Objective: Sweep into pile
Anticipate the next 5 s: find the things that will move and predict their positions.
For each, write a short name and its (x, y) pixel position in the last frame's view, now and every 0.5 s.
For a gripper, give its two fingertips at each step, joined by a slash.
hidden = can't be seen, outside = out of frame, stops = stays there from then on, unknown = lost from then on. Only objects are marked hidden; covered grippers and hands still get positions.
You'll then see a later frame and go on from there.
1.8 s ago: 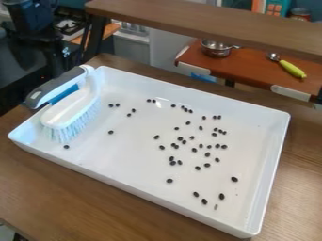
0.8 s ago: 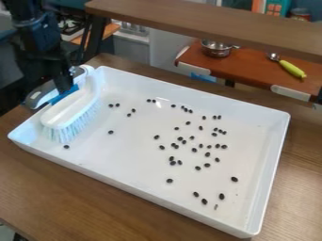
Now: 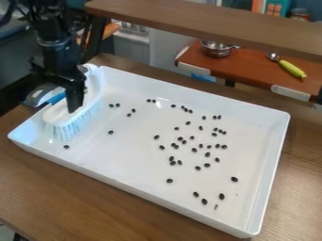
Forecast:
white scrub brush: (69, 103) (73, 103) (74, 108) (77, 113) (95, 119) (145, 139) (190, 157) (213, 161) (166, 113) (121, 98) (92, 96)
black beans: (186, 139) (186, 139) (186, 139) (186, 140) (187, 140) (193, 146) (206, 154) (223, 165) stops
black robot gripper: (74, 111)/(44, 100) (67, 109)/(51, 102) (65, 113)/(51, 107) (68, 120)/(54, 113) (88, 125)/(72, 119) (142, 148)/(122, 141) (189, 170)/(166, 162) (212, 173)/(187, 164) (161, 114)/(139, 110) (116, 96)/(97, 94) (88, 93)/(71, 91)

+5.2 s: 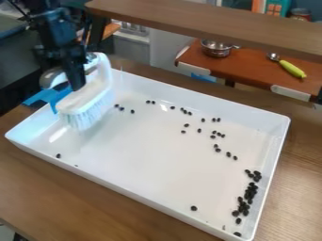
white scrub brush: (81, 92) (82, 88) (91, 92) (104, 94) (129, 100) (169, 113) (204, 126) (233, 137) (232, 128) (177, 96) (112, 85)
black beans: (223, 166) (223, 166) (223, 166) (223, 166) (225, 167) (230, 169) (238, 173) (248, 180) (248, 184) (246, 185) (246, 185)
black robot gripper: (78, 89)/(61, 88) (79, 86)/(63, 85) (91, 91)/(75, 89) (105, 94)/(88, 91) (130, 102)/(111, 98) (169, 117)/(149, 111) (207, 129)/(184, 123) (238, 146)/(213, 138) (236, 131)/(212, 126) (175, 93)/(154, 93) (106, 84)/(88, 83)

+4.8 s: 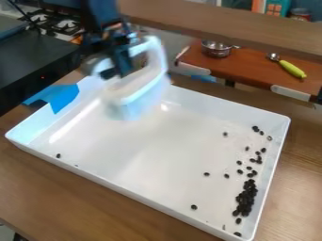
white scrub brush: (132, 78) (82, 94) (62, 109) (61, 115) (90, 124) (132, 131) (173, 142) (206, 152) (163, 111) (110, 72) (93, 90)
black robot gripper: (126, 75)/(107, 76) (75, 97)/(59, 94) (53, 113)/(39, 108) (52, 123)/(37, 118) (84, 132)/(67, 126) (131, 138)/(111, 131) (176, 152)/(154, 144) (211, 154)/(185, 147) (161, 109)/(139, 106) (101, 69)/(84, 71) (89, 90)/(72, 87)

